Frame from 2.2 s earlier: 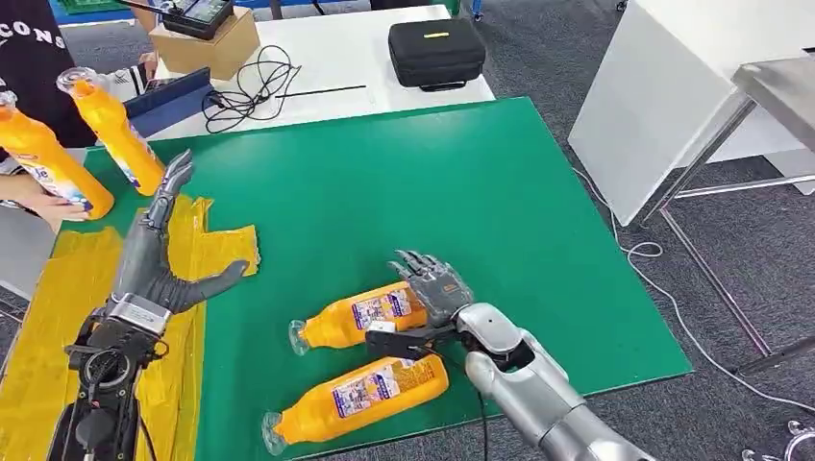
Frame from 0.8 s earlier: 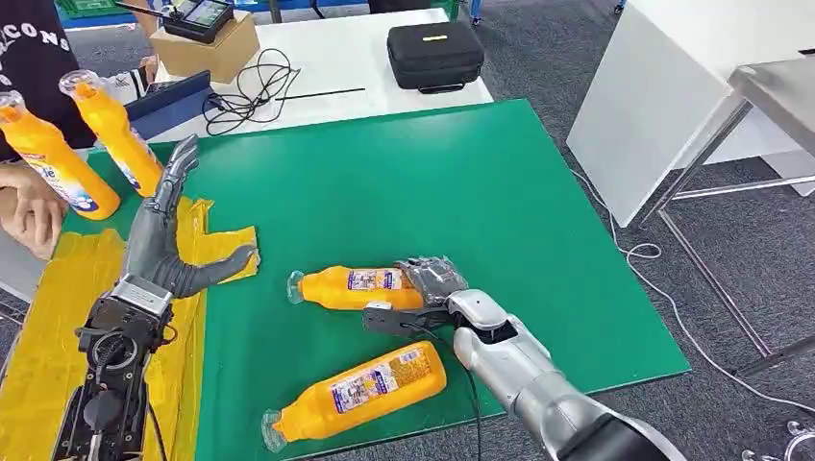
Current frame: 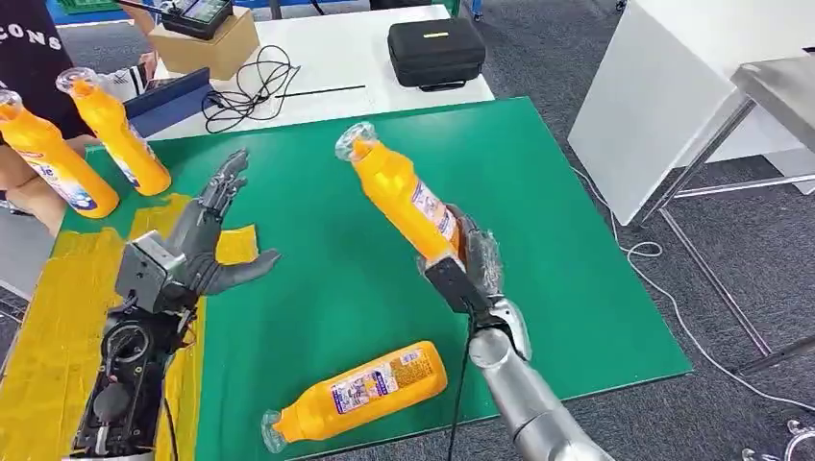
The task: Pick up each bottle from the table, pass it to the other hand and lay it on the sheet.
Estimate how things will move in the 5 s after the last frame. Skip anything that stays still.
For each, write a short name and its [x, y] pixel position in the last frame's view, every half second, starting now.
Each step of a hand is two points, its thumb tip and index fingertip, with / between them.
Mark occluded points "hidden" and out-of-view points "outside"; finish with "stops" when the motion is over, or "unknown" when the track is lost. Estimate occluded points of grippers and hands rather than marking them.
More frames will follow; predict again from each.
orange detergent bottle: [407, 200] [425, 182] [363, 201] [293, 218] [276, 228] [258, 217] [240, 206] [204, 192] [182, 204] [179, 246] [173, 282]
left robot hand: [278, 255]/[244, 152] [332, 261]/[329, 162] [358, 260]/[341, 169] [339, 251]/[331, 154] [320, 253]/[308, 167] [306, 241]/[292, 171] [293, 228]/[277, 176] [249, 211]/[235, 169] [194, 231]/[206, 174] [196, 271]/[209, 220] [197, 309]/[200, 258]
right robot hand: [422, 262]/[448, 208] [428, 242]/[467, 188] [387, 257]/[415, 192] [332, 278]/[349, 206] [313, 285]/[321, 215] [315, 294]/[320, 220] [317, 303]/[320, 224] [351, 295]/[357, 214] [412, 274]/[441, 195] [421, 274]/[453, 194] [419, 271]/[449, 191]

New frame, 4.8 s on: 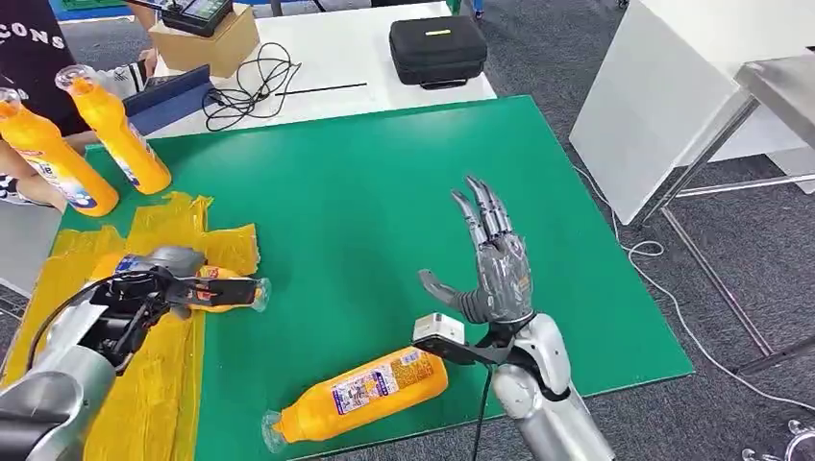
orange detergent bottle: [172, 283] [176, 280] [177, 276] [177, 267] [186, 280] [192, 303] [203, 326] [205, 340] [158, 333] [116, 312] [38, 280]
left robot hand: [195, 306]/[202, 259] [201, 315]/[197, 257] [204, 306]/[192, 251] [201, 293]/[200, 228] [212, 250]/[207, 186] [206, 229]/[197, 160] [235, 240]/[207, 159] [240, 248]/[203, 167] [239, 250]/[201, 168] [239, 249]/[199, 169] [238, 255]/[199, 177]
right robot hand: [422, 273]/[453, 192] [415, 269]/[443, 190] [411, 269]/[439, 188] [405, 267]/[429, 187] [413, 277]/[439, 197] [382, 335]/[375, 251] [361, 386]/[333, 299] [380, 414]/[337, 340] [409, 424]/[360, 360] [423, 417]/[379, 357] [427, 379]/[405, 311]
human hand on the left: outside outside outside outside outside [48, 188]/[42, 201] outside [117, 290]/[87, 363] [97, 289]/[75, 353] [82, 266]/[60, 325] [38, 222]/[6, 274]

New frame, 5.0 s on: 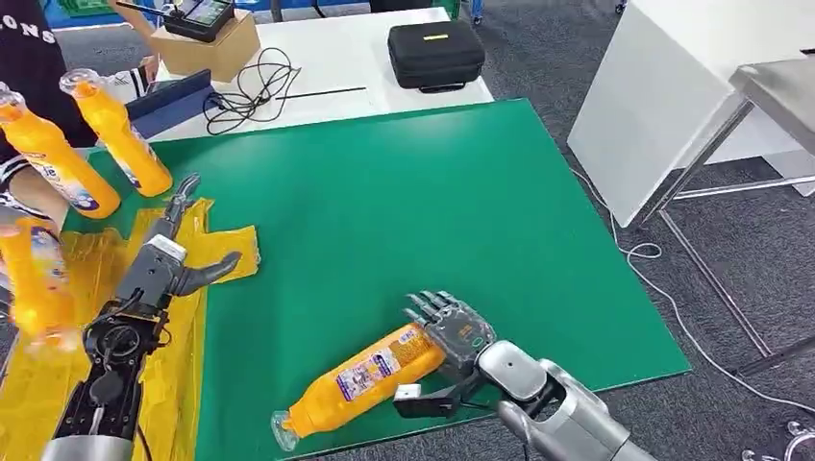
orange detergent bottle: [38, 280] [6, 143] [71, 115] [98, 110] [131, 104] stops
orange detergent bottle: [364, 381] [362, 365] [362, 359] [362, 359] [362, 362] [360, 362] [360, 351] [359, 340] [360, 335] [373, 282] [427, 223]
left robot hand: [238, 255]/[199, 177] [242, 261]/[201, 183] [238, 266]/[197, 187] [236, 265]/[191, 187] [237, 264]/[195, 183] [241, 257]/[199, 178] [242, 258]/[201, 180] [243, 259]/[203, 181] [245, 261]/[206, 184] [242, 257]/[201, 188] [253, 246]/[232, 172]
right robot hand: [427, 379]/[405, 311] [429, 373]/[416, 309] [433, 369]/[422, 298] [439, 364]/[419, 294] [404, 382]/[371, 309] [379, 387]/[339, 323] [381, 378]/[345, 319] [382, 368]/[351, 314] [383, 361]/[355, 311] [393, 320]/[390, 260] [422, 268]/[453, 210]
human hand on the left: [38, 222]/[6, 274] [31, 163]/[23, 174] [87, 148]/[102, 164] [102, 135]/[117, 162] outside outside outside outside outside outside outside

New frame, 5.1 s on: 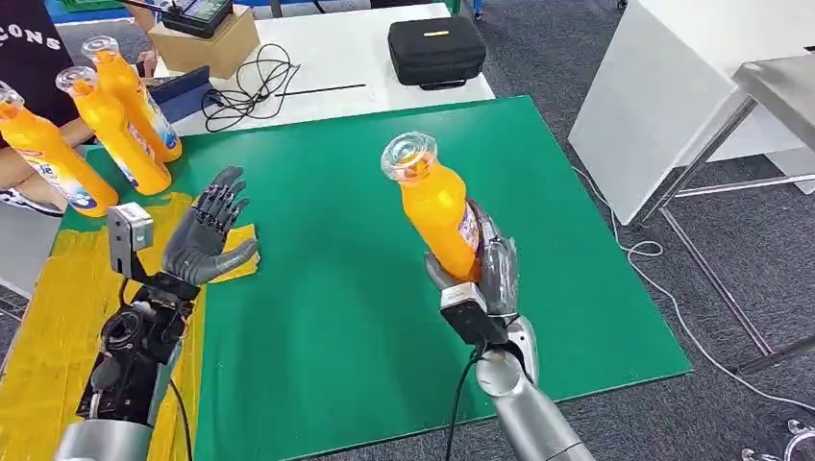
orange detergent bottle: [439, 211] [400, 219] [361, 226] [339, 229] [331, 224] [344, 214] [316, 245] [287, 269] stops
left robot hand: [256, 243]/[239, 168] [284, 255]/[268, 179] [313, 266]/[297, 190] [321, 271]/[303, 194] [321, 284]/[300, 194] [322, 291]/[304, 186] [315, 286]/[299, 173] [302, 278]/[287, 168] [296, 274]/[289, 208] [298, 272]/[297, 233] [303, 269]/[298, 233]
right robot hand: [428, 257]/[466, 201] [394, 265]/[427, 205] [361, 273]/[387, 208] [342, 279]/[364, 211] [338, 274]/[359, 208] [346, 261]/[371, 198] [318, 290]/[343, 227] [293, 317]/[314, 255] [290, 320]/[311, 259] [291, 318]/[311, 255] [295, 327]/[305, 243]

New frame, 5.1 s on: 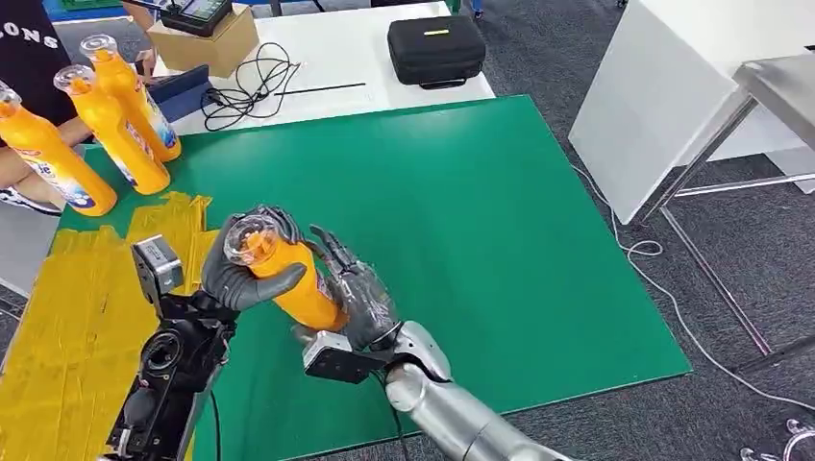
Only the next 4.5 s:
orange detergent bottle: [289, 271] [295, 265] [247, 229] [193, 200] [149, 182] [150, 204] [168, 243] [151, 254] [134, 264] [117, 275]
left robot hand: [304, 269]/[298, 233] [301, 251]/[288, 216] [261, 211]/[240, 183] [224, 185]/[193, 158] [203, 174]/[171, 143] [211, 196]/[195, 157] [227, 239]/[234, 191] [216, 256]/[222, 206] [205, 272]/[211, 221] [194, 288]/[199, 236]
right robot hand: [295, 330]/[303, 241] [308, 325]/[320, 236] [313, 318]/[329, 230] [315, 315]/[335, 226] [319, 308]/[343, 222] [331, 301]/[360, 215] [354, 293]/[391, 209] stops

